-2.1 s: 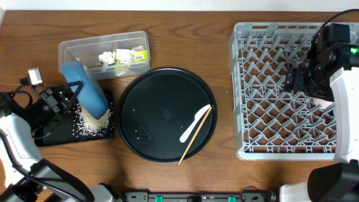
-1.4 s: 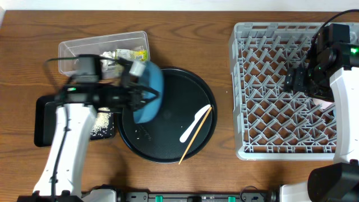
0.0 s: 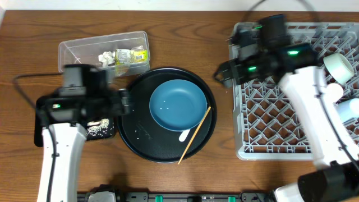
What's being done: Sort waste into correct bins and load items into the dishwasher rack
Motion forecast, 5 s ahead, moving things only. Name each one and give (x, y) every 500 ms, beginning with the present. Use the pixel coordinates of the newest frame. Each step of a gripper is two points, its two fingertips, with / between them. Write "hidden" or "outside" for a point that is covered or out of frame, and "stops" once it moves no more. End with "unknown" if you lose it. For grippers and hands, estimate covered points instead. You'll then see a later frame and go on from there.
blue bowl: (178, 105) (197, 80) (215, 55) (245, 40) (291, 40) (329, 40) (325, 35) (307, 39) (293, 47) (278, 56) hidden
left gripper: (129, 97)/(129, 107) (118, 97)/(120, 107) (107, 98)/(110, 108) (101, 99)/(104, 109) stops
right gripper: (220, 83)/(216, 72) (231, 68)/(228, 59) (241, 54)/(241, 47) (262, 43)/(262, 37) (296, 37)/(297, 32) (326, 33)/(328, 28) (326, 35)/(327, 29) (306, 37)/(306, 28) (291, 49)/(292, 36) (277, 60)/(279, 44) (234, 83)/(231, 66)

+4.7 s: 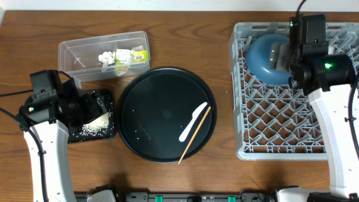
wooden chopstick: (195, 136) (195, 136) (195, 136) (195, 134) (198, 127) (201, 120) (241, 91) (258, 99) (246, 105) (245, 101) (245, 101)
white plastic knife: (193, 122) (193, 122) (193, 122) (192, 122) (187, 121) (182, 120) stops
round black tray: (167, 115) (167, 115) (167, 115) (166, 116) (164, 121) (162, 127) stops
right gripper: (271, 65)/(274, 47) (215, 95)/(214, 84) (187, 124)/(204, 128) (191, 128)/(202, 132) (195, 123)/(202, 125) (199, 118)/(203, 118) (239, 95)/(243, 95) (256, 99)/(260, 99) (236, 99)/(242, 101) (213, 91)/(224, 98) (177, 118)/(190, 115)

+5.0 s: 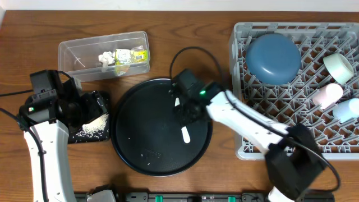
white plastic knife: (182, 120) (182, 121) (179, 125) (217, 112) (255, 98) (266, 107) (262, 104) (262, 104) hidden hidden hidden
round black tray: (162, 127) (160, 128) (155, 131) stops
right gripper: (177, 118)/(190, 115) (180, 123)/(187, 121) (178, 130)/(183, 128) (216, 116)/(221, 115) (254, 102)/(258, 101) (264, 108)/(268, 108) (257, 100)/(269, 100) (244, 114)/(254, 114) (245, 119)/(254, 119) (245, 123)/(253, 123) (247, 127)/(253, 127)

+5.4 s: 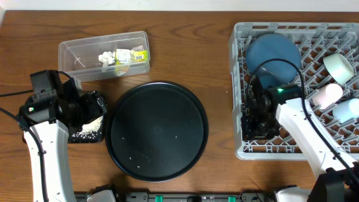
left gripper: (101, 99)/(104, 109) (103, 96)/(110, 107) (106, 90)/(132, 105) (90, 110)/(125, 120) (79, 124)/(117, 128) (70, 136)/(111, 134) (70, 136)/(111, 134) (70, 136)/(111, 134) (70, 136)/(111, 134) (70, 136)/(111, 134) (74, 134)/(111, 133)
right gripper: (246, 130)/(252, 130) (249, 118)/(257, 115) (270, 97)/(275, 80) (279, 120)/(287, 100) (280, 131)/(302, 121) (280, 139)/(314, 138) (275, 130)/(313, 131) (267, 111)/(305, 109) (262, 116)/(297, 111) stops

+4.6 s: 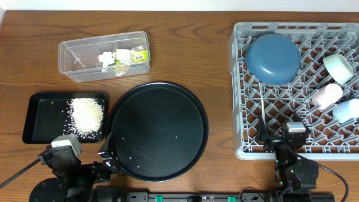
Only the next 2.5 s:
left gripper: (70, 136)/(111, 134) (77, 130)/(112, 128) (88, 117)/(118, 110) (92, 116)/(121, 111) stops

